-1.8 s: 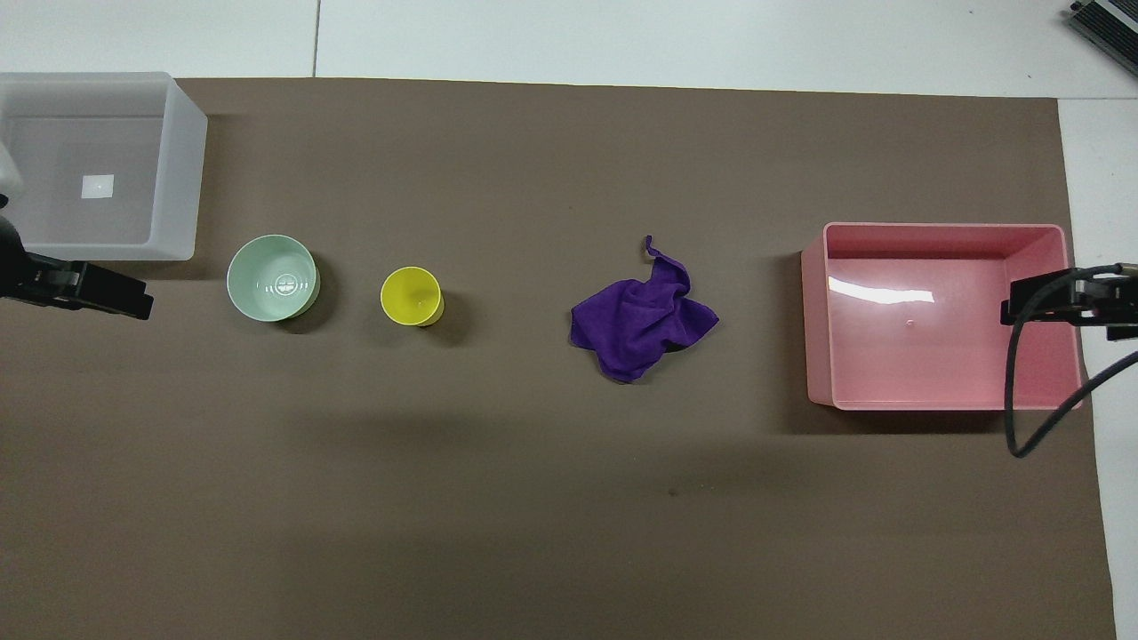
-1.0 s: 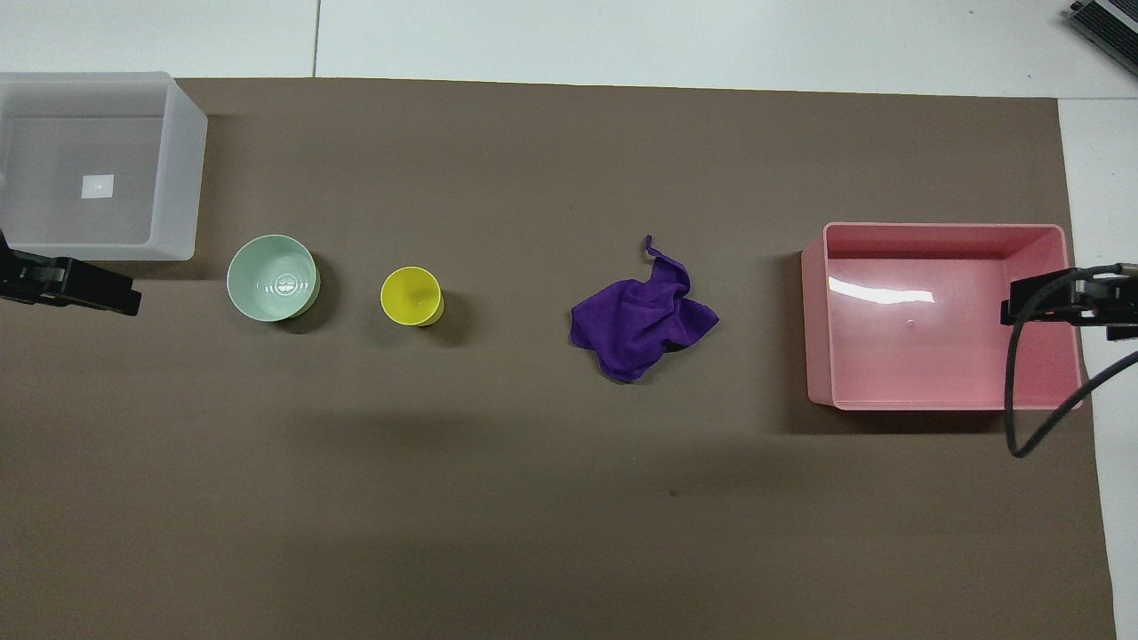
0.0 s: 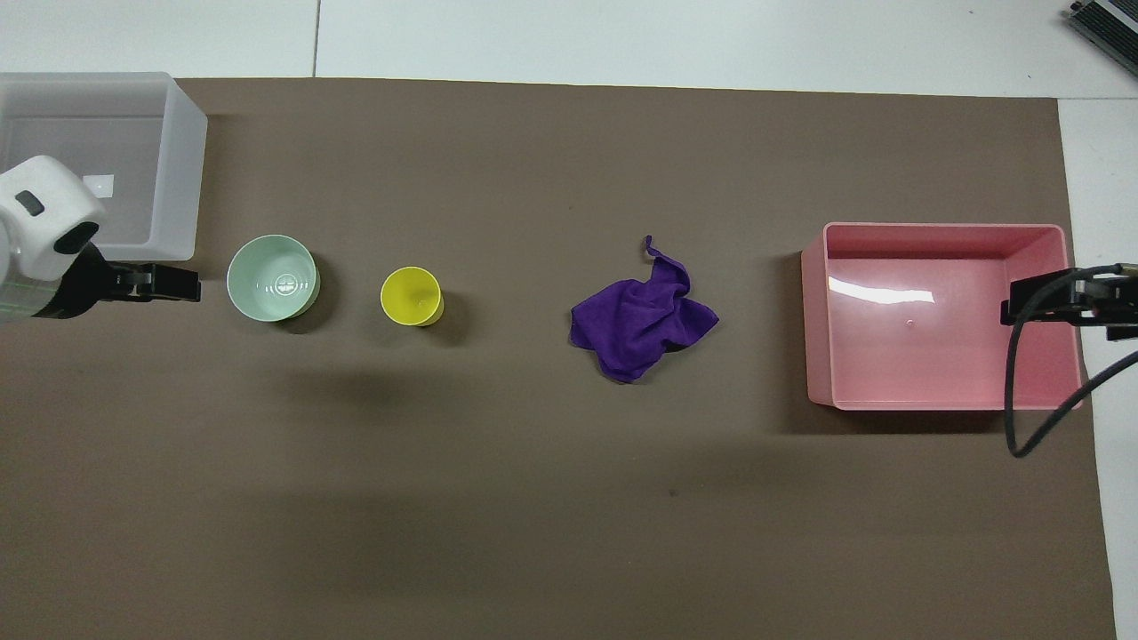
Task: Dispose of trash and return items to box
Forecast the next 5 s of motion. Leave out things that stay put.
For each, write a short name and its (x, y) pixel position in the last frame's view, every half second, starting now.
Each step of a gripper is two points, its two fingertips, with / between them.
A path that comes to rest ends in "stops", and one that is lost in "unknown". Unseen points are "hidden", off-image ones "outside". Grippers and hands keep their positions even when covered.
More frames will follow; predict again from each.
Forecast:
pale green bowl: (274, 279) (274, 279) (274, 279) (275, 275) (263, 240) (189, 178) (103, 132) (86, 131) (107, 157) (109, 170) (108, 172)
purple cloth: (642, 320) (642, 320) (642, 320) (642, 320) (642, 320) (642, 320) (642, 320) (639, 319) (651, 325) (746, 295) (920, 287)
robot's left gripper: (188, 288)/(105, 288) (238, 277)/(167, 282) (267, 267)/(204, 277) (263, 268)/(229, 274) (236, 249)/(234, 249) (140, 186)/(138, 186) (49, 141)/(47, 142) (39, 142)/(37, 143) (68, 165)/(55, 169) (98, 133)/(40, 149) (176, 157)/(100, 167)
robot's right gripper: (1110, 328)/(1009, 314) (1110, 328)/(1009, 314) (1109, 330)/(1009, 316) (1029, 303)/(935, 295) (873, 288)/(790, 280) (730, 294)/(662, 289) (676, 318)/(615, 317) (664, 317)/(625, 316) (663, 317)/(655, 316) (757, 281)/(748, 279) (953, 272)/(942, 271)

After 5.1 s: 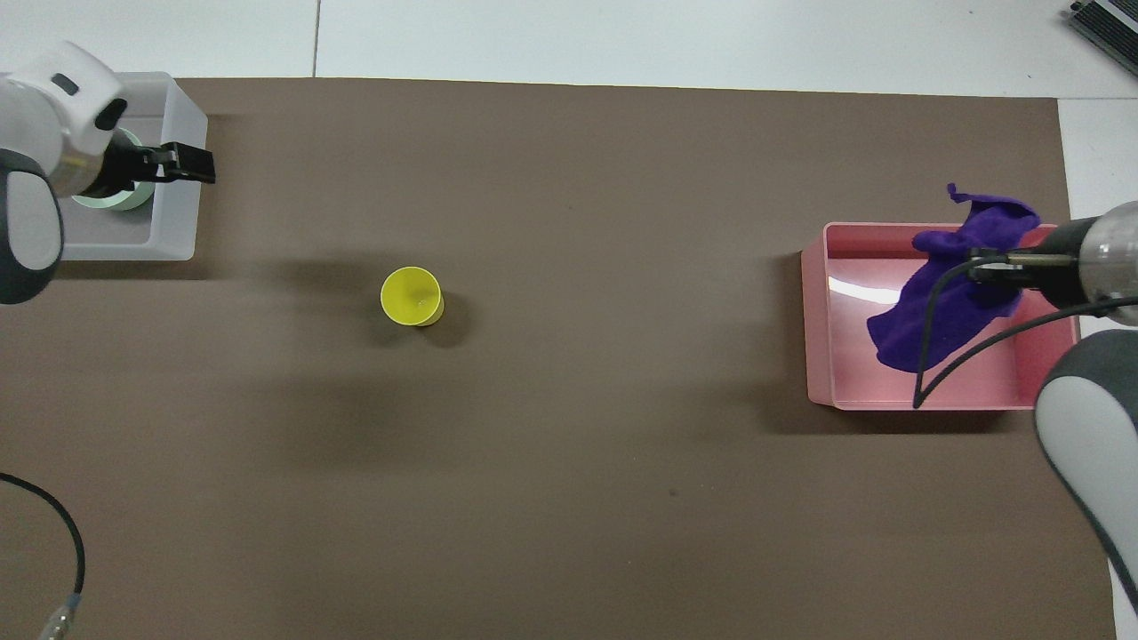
yellow cup: (413, 297) (413, 297) (413, 297) (408, 289) (360, 247) (206, 169) (66, 125) (71, 131) (96, 157) stops
purple cloth: (951, 288) (1014, 303) (971, 316) (934, 326) (926, 327) stops
robot's left gripper: (205, 172)/(130, 179) (341, 249)/(271, 243) (401, 284)/(337, 278) (398, 289)/(376, 288) (336, 245)/(334, 245) (171, 160)/(169, 161) (24, 131)/(22, 132) (36, 142)/(34, 143) (72, 150)/(43, 159) (96, 135)/(21, 139) (192, 191)/(112, 179)
robot's right gripper: (986, 272)/(975, 271) (1055, 289)/(1044, 287) (984, 312)/(976, 311) (950, 316)/(942, 315) (966, 318)/(918, 309) (947, 302)/(878, 291) (1053, 301)/(966, 287) outside/(1069, 304) outside/(1063, 312) outside/(1048, 316) outside/(1048, 316)

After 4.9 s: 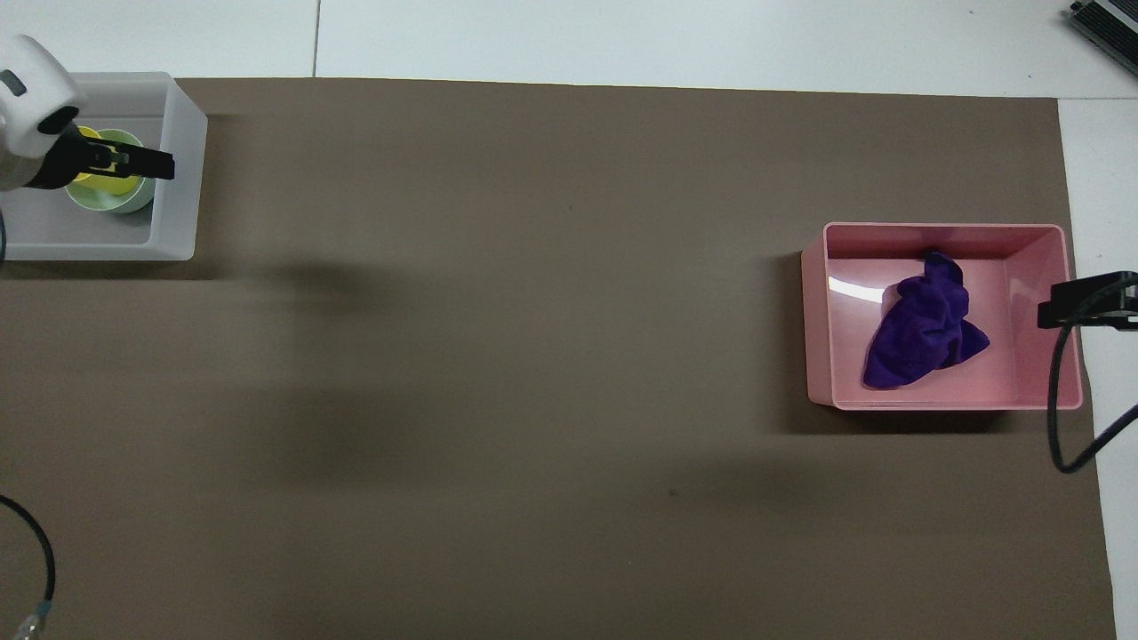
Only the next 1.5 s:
robot's left gripper: (178, 177)/(98, 167) (150, 253)/(60, 237) (121, 276)/(27, 259) (110, 286)/(15, 271)

